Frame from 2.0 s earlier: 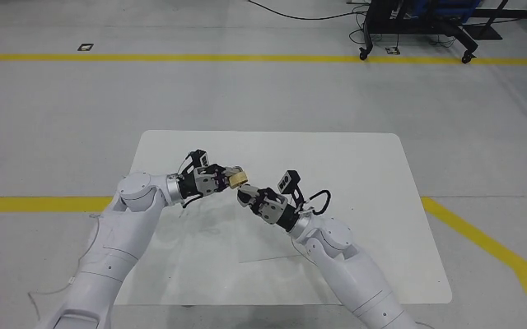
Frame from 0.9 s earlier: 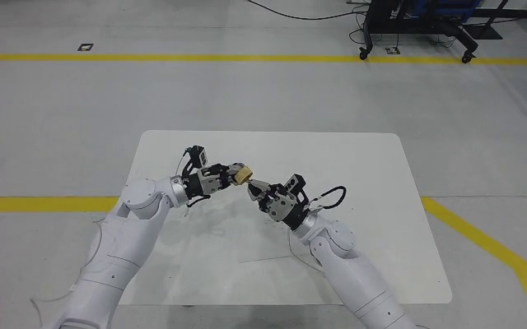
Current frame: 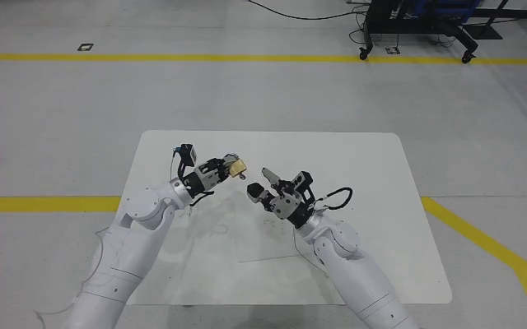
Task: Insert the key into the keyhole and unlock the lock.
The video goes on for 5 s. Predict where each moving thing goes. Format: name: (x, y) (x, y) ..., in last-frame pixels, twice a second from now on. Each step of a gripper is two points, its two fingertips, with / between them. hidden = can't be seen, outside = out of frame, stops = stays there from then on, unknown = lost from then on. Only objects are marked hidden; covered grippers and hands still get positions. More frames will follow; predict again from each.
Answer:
brass padlock: (236, 165) (235, 165) (236, 166) (237, 168) (237, 169) (237, 169) (238, 169) (238, 169) (239, 172) (242, 180) (243, 188)
small silver key: (241, 175) (240, 174) (242, 176) (243, 178) (242, 180) (243, 179) (245, 178) (245, 178) (245, 183) (247, 193) (245, 202)
robot's left gripper: (238, 157)/(238, 157) (237, 157)/(236, 157) (237, 159)/(237, 158) (240, 161)/(240, 160) (240, 161)/(240, 161) (240, 160)/(240, 160) (239, 159)/(239, 159) (237, 158)/(237, 157) (238, 157)/(238, 157) (248, 169)/(248, 169) (253, 177)/(253, 177)
robot's right gripper: (266, 166)/(248, 189) (270, 164)/(258, 187) (230, 199)/(267, 184) (234, 186)/(249, 182) (237, 185)/(241, 184) (241, 181)/(242, 181) (244, 181)/(244, 181) (252, 171)/(265, 183) (262, 168)/(278, 181) (265, 167)/(293, 174) (252, 182)/(286, 182)

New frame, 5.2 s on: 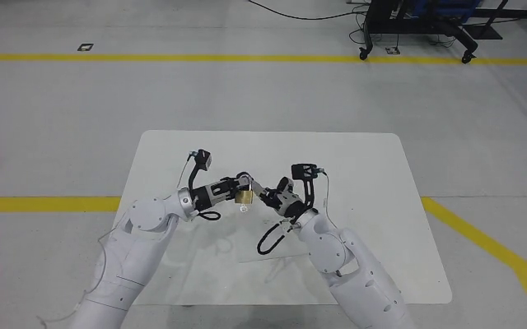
brass padlock: (244, 192) (243, 183) (241, 175) (238, 170) (239, 170) (241, 172) (242, 172) (246, 170) (250, 170) (256, 186) (265, 211)
small silver key: (244, 206) (246, 195) (247, 186) (244, 181) (245, 181) (246, 184) (246, 184) (253, 180) (258, 180) (262, 196) (267, 221)
robot's left gripper: (254, 179)/(254, 179) (249, 169)/(249, 169) (242, 161)/(242, 161) (238, 158)/(238, 158) (240, 159)/(240, 159) (242, 162)/(242, 162) (243, 162)/(243, 162) (243, 162)/(243, 162) (244, 162)/(244, 162) (261, 190)/(261, 190) (264, 207)/(264, 207)
robot's right gripper: (248, 184)/(281, 183) (248, 187)/(279, 185) (256, 177)/(271, 178) (239, 192)/(277, 177) (230, 207)/(251, 184) (240, 193)/(251, 181) (246, 186)/(246, 185) (254, 184)/(254, 184) (267, 178)/(268, 178) (281, 179)/(318, 168) (281, 180)/(319, 168)

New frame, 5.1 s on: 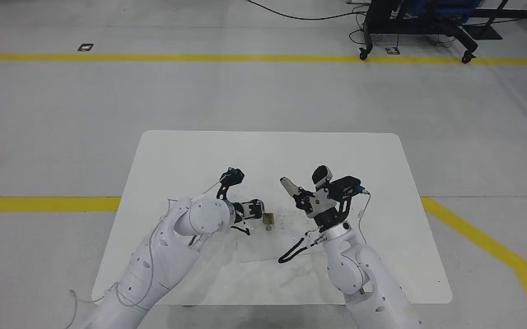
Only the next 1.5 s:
robot's left gripper: (264, 208)/(264, 208) (253, 206)/(271, 201) (214, 167)/(223, 153) (211, 163)/(217, 149)

